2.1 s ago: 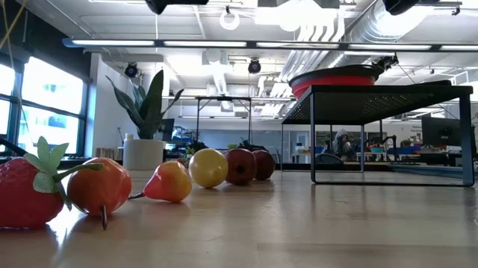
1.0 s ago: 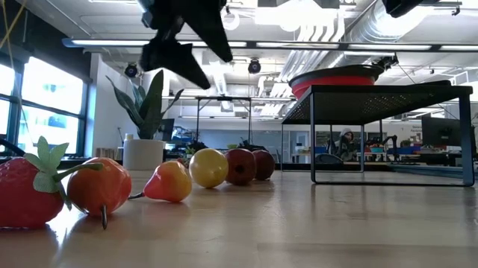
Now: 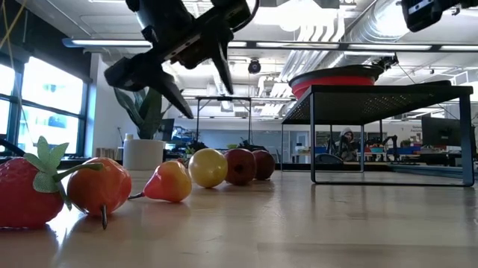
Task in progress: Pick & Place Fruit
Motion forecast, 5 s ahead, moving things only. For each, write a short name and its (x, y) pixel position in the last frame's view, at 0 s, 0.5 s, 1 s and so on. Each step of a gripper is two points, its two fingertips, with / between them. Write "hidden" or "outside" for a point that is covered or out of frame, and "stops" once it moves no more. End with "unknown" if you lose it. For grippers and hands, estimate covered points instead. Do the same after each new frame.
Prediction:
yellow lemon: (208, 168) (208, 168) (208, 168) (209, 168) (213, 168) (217, 168) (221, 168) (226, 168) (230, 167) stops
dark red pomegranate: (239, 167) (239, 167) (239, 167) (239, 167) (240, 167) (240, 167) (242, 167) (250, 167) (258, 167) stops
robot's left gripper: (191, 118)/(229, 96) (237, 99)/(270, 69) (241, 79)/(281, 56) (215, 95)/(257, 82) (179, 110)/(219, 107) (168, 131)/(209, 131) (189, 164)/(235, 159) (200, 167)/(243, 159) (205, 163)/(246, 156) (221, 145)/(267, 132) (276, 68)/(296, 46)

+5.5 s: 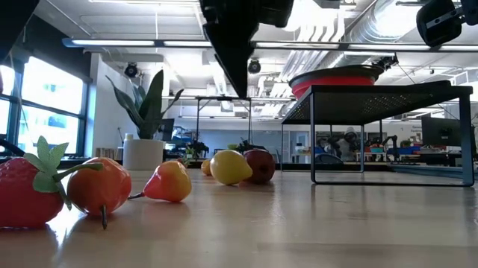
robot's left gripper: (240, 97)/(239, 92) (244, 97)/(241, 92) (245, 97)/(242, 91) (277, 87)/(281, 78) (278, 87)/(283, 83) (275, 97)/(274, 89) (277, 96)/(270, 91) (254, 102)/(242, 95) (274, 97)/(271, 92) (252, 119)/(242, 115) (242, 114)/(233, 111)

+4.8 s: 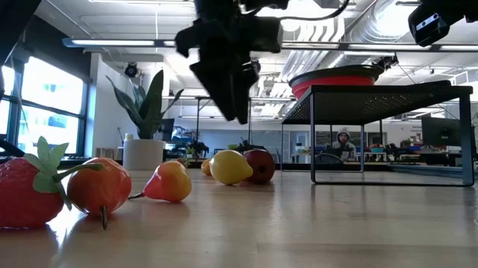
robot's left gripper: (242, 123)/(231, 119) (240, 111)/(231, 109) (237, 126)/(227, 124) (232, 155)/(219, 153) (230, 166)/(218, 165) (228, 166)/(216, 164) (228, 173)/(218, 170) (227, 178)/(217, 175) (227, 178)/(217, 175) (234, 176)/(224, 174) (238, 176)/(228, 174)

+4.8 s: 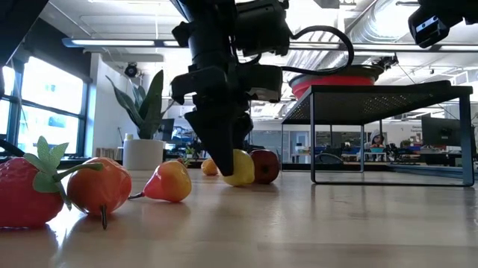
yellow lemon: (237, 167) (236, 167) (236, 167) (235, 167) (237, 168) (238, 168) (238, 168) (240, 168) (240, 168) (241, 168) (264, 140)
robot's left gripper: (235, 176)/(225, 174) (238, 176)/(228, 174) (237, 176)/(228, 174) (236, 176)/(226, 173) (237, 175)/(230, 172) (238, 175)/(230, 173) (238, 175)/(230, 173) (237, 185)/(228, 181) (238, 184)/(228, 180) (240, 178)/(232, 176) (263, 151)/(259, 141)

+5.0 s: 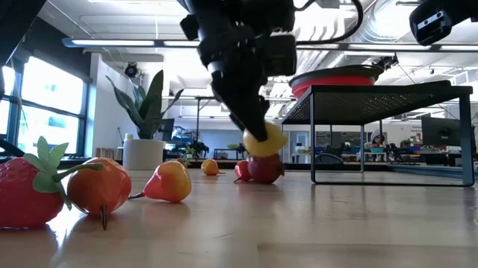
yellow lemon: (264, 140) (308, 71) hidden (323, 20) (305, 64) (303, 71) (302, 76) hidden hidden hidden hidden
robot's left gripper: (263, 151)/(259, 141) (310, 83)/(312, 55) outside (322, 30)/(333, 19) (302, 67)/(315, 63) (298, 76)/(312, 74) (299, 77)/(313, 74) (301, 74)/(321, 68) (297, 62)/(317, 54) (305, 61)/(324, 51) (305, 62)/(324, 52)
robot's right gripper: outside outside outside outside outside outside (429, 2)/(429, 2) (429, 2)/(429, 2) outside stops

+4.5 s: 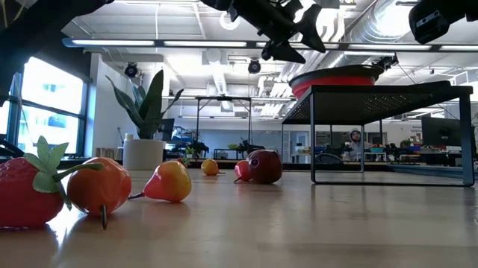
robot's left gripper: (305, 61)/(324, 51) (305, 62)/(324, 52) (305, 61)/(325, 50) (314, 66)/(330, 57) (291, 44)/(301, 31) (254, 34)/(257, 21) (230, 18)/(227, 3) (223, 30)/(218, 13) (212, 62)/(204, 47) (211, 67)/(204, 51) (210, 69)/(205, 49)

